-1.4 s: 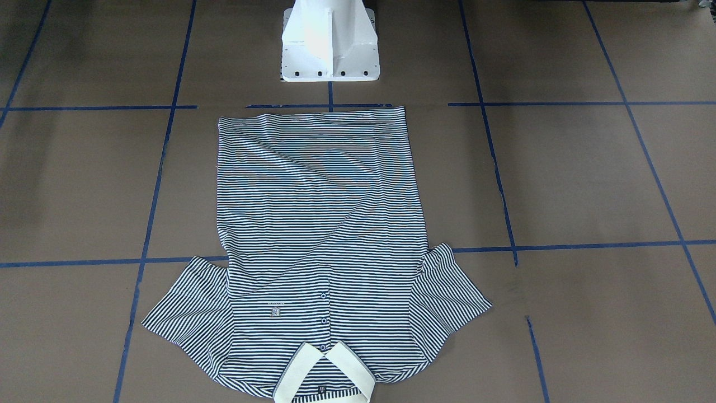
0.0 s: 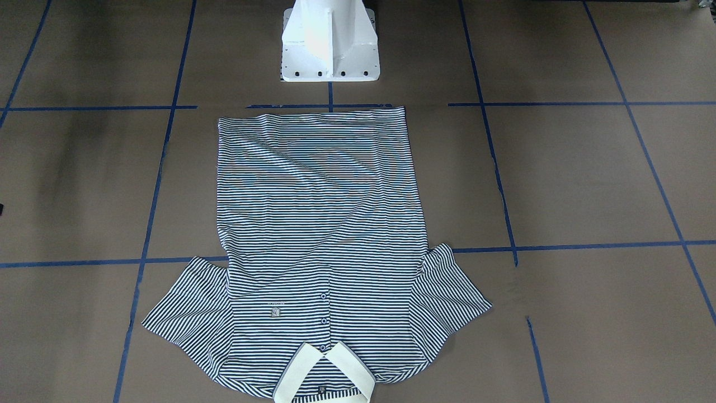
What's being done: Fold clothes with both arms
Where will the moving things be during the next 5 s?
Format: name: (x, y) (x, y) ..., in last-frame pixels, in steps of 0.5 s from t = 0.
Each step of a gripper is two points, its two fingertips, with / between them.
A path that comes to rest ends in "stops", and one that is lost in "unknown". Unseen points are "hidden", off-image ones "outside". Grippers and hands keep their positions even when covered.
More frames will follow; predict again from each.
robot's left gripper: outside outside outside/(715, 182) outside/(715, 183) outside/(714, 182) outside/(714, 182) outside/(714, 183) outside/(714, 183) outside/(714, 185) outside/(670, 204) (588, 240)/(543, 238)
robot's right gripper: outside (110, 287)/(59, 300) (173, 323)/(125, 333) (173, 320)/(128, 329) (166, 322)/(136, 327) (156, 325)/(156, 325) (192, 311)/(192, 311) (272, 313)/(272, 313) (300, 323)/(285, 328) (302, 314)/(254, 325) (257, 258)/(202, 264)

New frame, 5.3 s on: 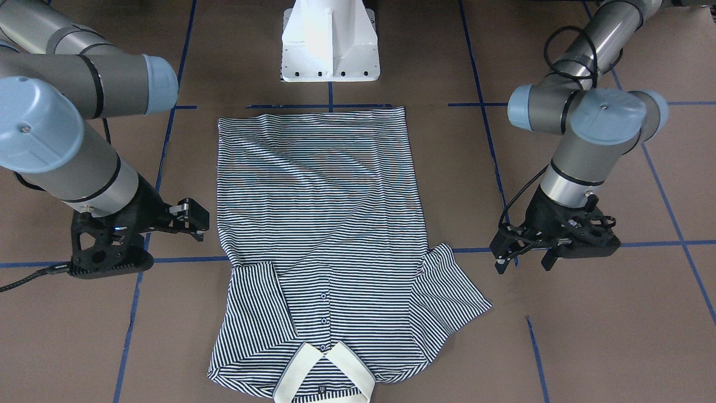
robot's left gripper: (545, 268)/(501, 271) (508, 302)/(467, 304) (504, 306)/(467, 308) (502, 308)/(469, 309) (494, 310)/(474, 310) (495, 310)/(474, 310) (495, 310)/(474, 310) (493, 310)/(474, 311) (486, 311)/(474, 312) (462, 311)/(462, 311) (412, 303)/(411, 303)
robot's right gripper: (203, 239)/(148, 247) (185, 232)/(131, 241) stops

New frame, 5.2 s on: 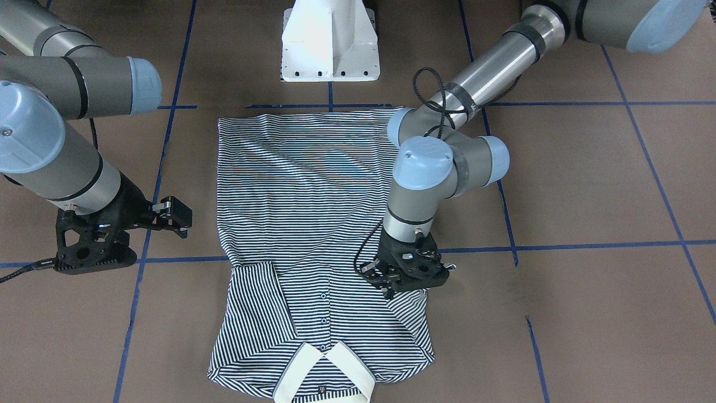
robot's left gripper: (389, 298)/(388, 298) (356, 295)/(355, 295) (358, 295)/(350, 297) (372, 271)/(333, 275) (420, 209)/(378, 208) (458, 155)/(416, 150) (459, 148)/(416, 142) stops
robot's right gripper: (184, 235)/(131, 243) (182, 236)/(128, 244) (181, 236)/(128, 244) (183, 234)/(130, 241) (210, 199)/(163, 200) (230, 150)/(193, 149) (241, 128)/(207, 126) (242, 127)/(208, 124) (243, 127)/(212, 125) (231, 127)/(227, 127) (230, 125)/(229, 125)

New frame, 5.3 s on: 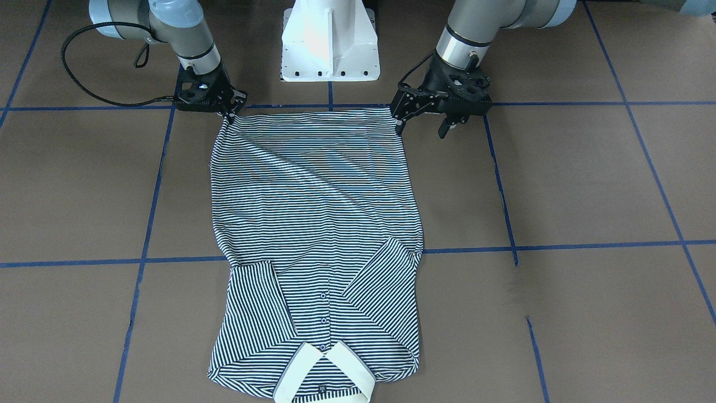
striped polo shirt with white collar: (317, 253) (317, 253) (317, 253) (317, 253) (317, 253) (317, 252) (316, 241) (316, 230) (318, 224) (321, 218) (324, 212)
robot's left gripper: (439, 138)/(399, 134) (404, 106)/(373, 112) (406, 107)/(378, 117) (405, 108)/(379, 116) (403, 108)/(380, 117) (393, 111)/(387, 114) (388, 108)/(387, 108) (391, 85)/(390, 85) (393, 38)/(392, 38) (395, 40)/(394, 40) (412, 92)/(411, 92)
robot's right gripper: (232, 124)/(231, 124) (229, 128)/(228, 128) (231, 126)/(230, 126) (231, 126)/(230, 126) (231, 126)/(230, 126) (229, 127)/(228, 126) (228, 125)/(227, 125) (225, 99)/(224, 99) (235, 62)/(234, 62) (246, 73)/(245, 73) (241, 137)/(240, 137)

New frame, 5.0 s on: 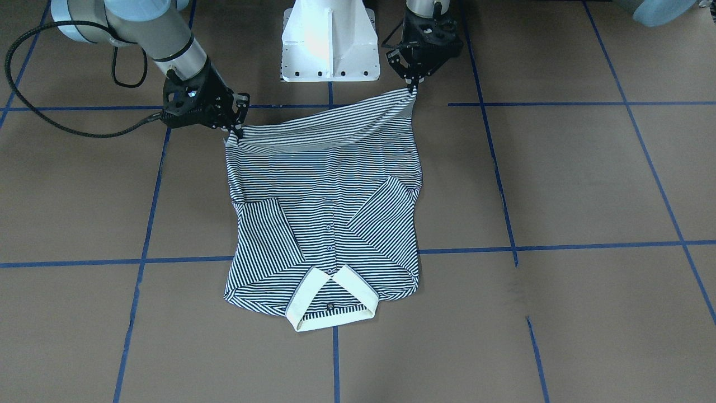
striped polo shirt with white collar: (324, 212) (325, 224) (326, 236) stops
robot's left gripper: (412, 95)/(411, 95) (419, 138)/(419, 138) (431, 190)/(430, 190) (438, 237)/(437, 237) (436, 250)/(435, 250) (430, 253)/(429, 253) (443, 251)/(418, 256) (448, 244)/(407, 252) (440, 236)/(398, 243) (436, 232)/(394, 239) (435, 229)/(394, 236)
robot's right gripper: (241, 139)/(240, 139) (232, 188)/(231, 188) (232, 228)/(230, 228) (231, 275)/(230, 275) (232, 291)/(231, 291) (238, 292)/(237, 292) (249, 289)/(223, 290) (248, 255)/(206, 257) (244, 198)/(205, 198) (251, 187)/(213, 187) (251, 186)/(214, 186)

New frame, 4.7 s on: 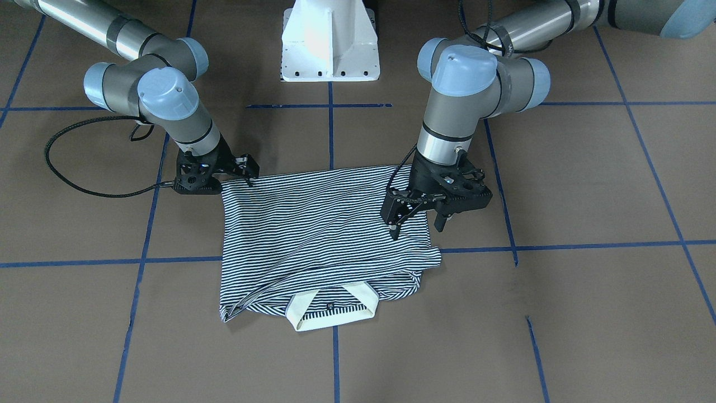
striped polo shirt with white collar: (326, 241) (326, 241) (326, 241) (313, 231) (285, 188) (267, 160) stops
robot's left gripper: (436, 231)/(394, 238) (435, 229)/(394, 235) (437, 229)/(395, 235) (436, 228)/(395, 234) (430, 220)/(389, 226) (422, 207)/(381, 212) (399, 168)/(363, 175) (380, 129)/(350, 142) (377, 125)/(349, 138) (379, 132)/(356, 143) (373, 138)/(367, 141)
robot's right gripper: (251, 186)/(214, 186) (251, 186)/(215, 186) (241, 186)/(232, 187) (228, 170)/(227, 170) (218, 112)/(217, 112) (225, 71)/(212, 71) (238, 72)/(203, 73) (222, 99)/(184, 106) (222, 108)/(183, 117) stops

